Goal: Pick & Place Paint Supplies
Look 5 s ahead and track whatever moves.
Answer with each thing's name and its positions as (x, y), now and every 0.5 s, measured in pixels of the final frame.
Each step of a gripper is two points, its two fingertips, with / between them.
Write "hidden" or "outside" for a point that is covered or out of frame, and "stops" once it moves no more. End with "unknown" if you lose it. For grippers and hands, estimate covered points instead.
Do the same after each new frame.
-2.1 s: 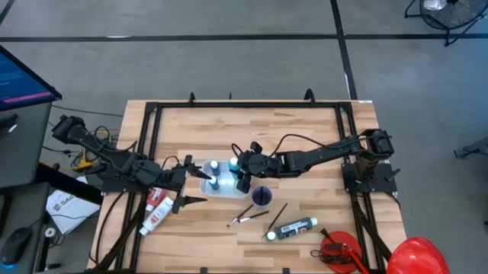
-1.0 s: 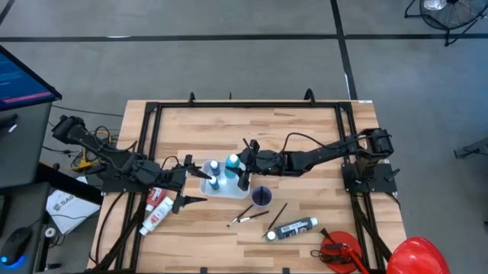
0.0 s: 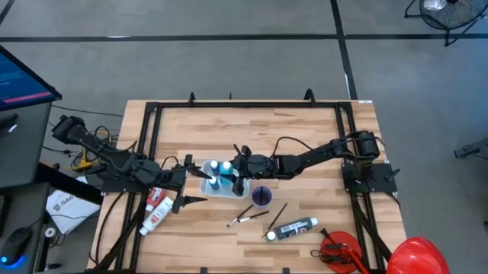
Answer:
large teal paint bottle: (226, 173) (226, 173) (226, 173) (226, 173) (224, 174) (221, 176) (217, 178) (213, 177) stops
robot's left gripper: (213, 178)/(208, 199) (214, 176)/(211, 196) (199, 164)/(203, 178) (192, 160)/(196, 174) (199, 171)/(198, 185) (202, 170)/(200, 185) (205, 172)/(202, 187) stops
robot's right gripper: (221, 173)/(224, 163) (220, 173)/(223, 163) (220, 173)/(223, 163) (220, 173)/(223, 163) (221, 173)/(224, 164) (220, 172)/(223, 163) (214, 178)/(216, 169) (208, 181)/(210, 172) (208, 179)/(209, 169) stops

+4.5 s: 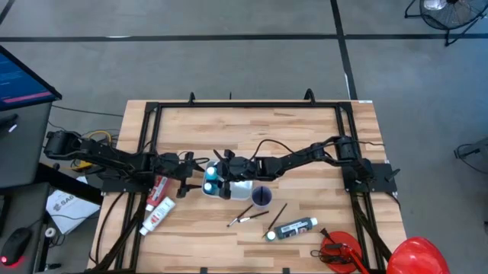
robot's right gripper: (209, 179)/(211, 168) (209, 179)/(212, 167) (209, 179)/(212, 167) (209, 179)/(212, 167) (210, 181)/(212, 168) (209, 183)/(213, 164) (209, 179)/(213, 162) (208, 177)/(212, 160) (206, 173)/(211, 155) (205, 169)/(210, 150) (221, 178)/(224, 157)

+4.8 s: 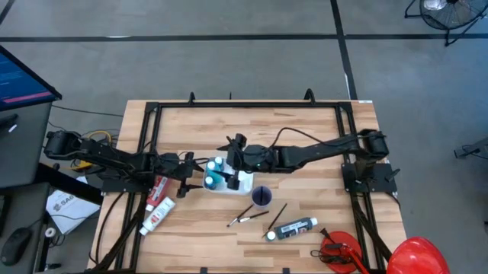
robot's left gripper: (207, 173)/(204, 187) (209, 168)/(207, 183) (210, 167)/(208, 182) (210, 167)/(208, 182) (212, 175)/(208, 189) (205, 197)/(194, 212) (202, 198)/(189, 214) (207, 193)/(197, 210) (212, 178)/(210, 195) (212, 178)/(211, 195) (213, 172)/(211, 189)
robot's right gripper: (213, 171)/(218, 151) (224, 174)/(227, 154) (220, 161)/(226, 142) (216, 159)/(222, 139) (217, 179)/(215, 157) (239, 174)/(235, 152) (250, 176)/(245, 153) (251, 177)/(245, 154) (257, 175)/(252, 153) (258, 165)/(259, 145) (256, 164)/(257, 143)

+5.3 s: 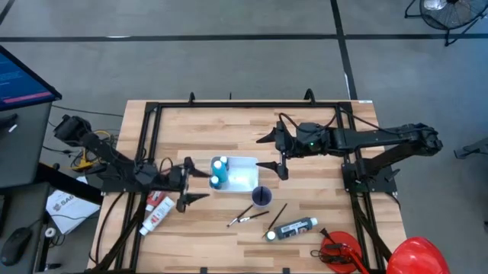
red paint bottle: (158, 191) (158, 191) (158, 191) (158, 191) (158, 191) (158, 191) (161, 195) (168, 195) (171, 191) stops
white paint bottle: (158, 215) (158, 215) (158, 215) (158, 215) (158, 215) (158, 215) (163, 222) (176, 237) (188, 250) (198, 260) (196, 258)
robot's left gripper: (212, 178)/(210, 195) (211, 185)/(211, 202) (180, 172)/(184, 184) (157, 175)/(165, 184) (162, 178)/(170, 186) (160, 177)/(170, 184) (166, 188)/(175, 195) (173, 182)/(181, 189) (176, 174)/(186, 183) (177, 168)/(189, 181) (180, 164)/(192, 178)

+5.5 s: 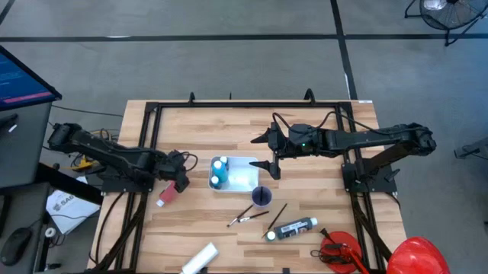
red paint bottle: (173, 189) (173, 189) (173, 189) (174, 189) (174, 189) (174, 190) (181, 195) (188, 201) (192, 204) (197, 205) (202, 202)
robot's left gripper: (174, 168)/(187, 181) (164, 184)/(175, 197) (162, 190)/(174, 202) (165, 192)/(176, 204) (166, 191)/(177, 203) (169, 194)/(174, 200) (175, 198)/(178, 205) (183, 206)/(183, 214) (188, 209)/(188, 217) (195, 206)/(195, 214) (198, 205)/(197, 213)
robot's right gripper: (249, 163)/(251, 143) (249, 163)/(251, 143) (249, 163)/(251, 143) (249, 163)/(250, 143) (249, 163)/(250, 143) (245, 164)/(246, 144) (231, 176)/(231, 154) (225, 194)/(222, 173) (222, 205)/(217, 185) (212, 202)/(209, 183) (211, 204)/(208, 186)

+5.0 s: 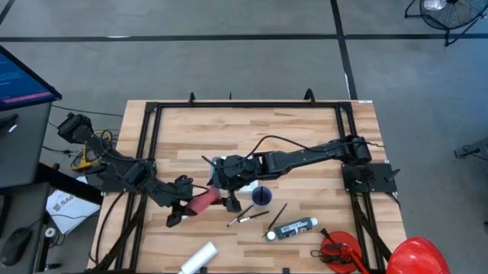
red paint bottle: (202, 202) (204, 200) (205, 204) (208, 210) (208, 211) (208, 210) (208, 210) (204, 208) (204, 207) (215, 201) (234, 180)
robot's left gripper: (198, 205)/(197, 213) (203, 200)/(202, 209) (200, 207)/(199, 216) (199, 215)/(198, 222) (201, 214)/(200, 222) (205, 211)/(204, 219) (206, 212)/(204, 219) (204, 204)/(201, 217) (194, 188)/(191, 204) (193, 189)/(191, 204) (195, 173)/(199, 186)
robot's right gripper: (211, 204)/(208, 186) (211, 206)/(207, 188) (213, 210)/(209, 194) (214, 216)/(211, 202) (214, 218)/(211, 204) (214, 218)/(211, 204) (214, 215)/(211, 206) (210, 214)/(208, 204) (209, 210)/(207, 200) (223, 205)/(220, 196) (241, 186)/(237, 176)

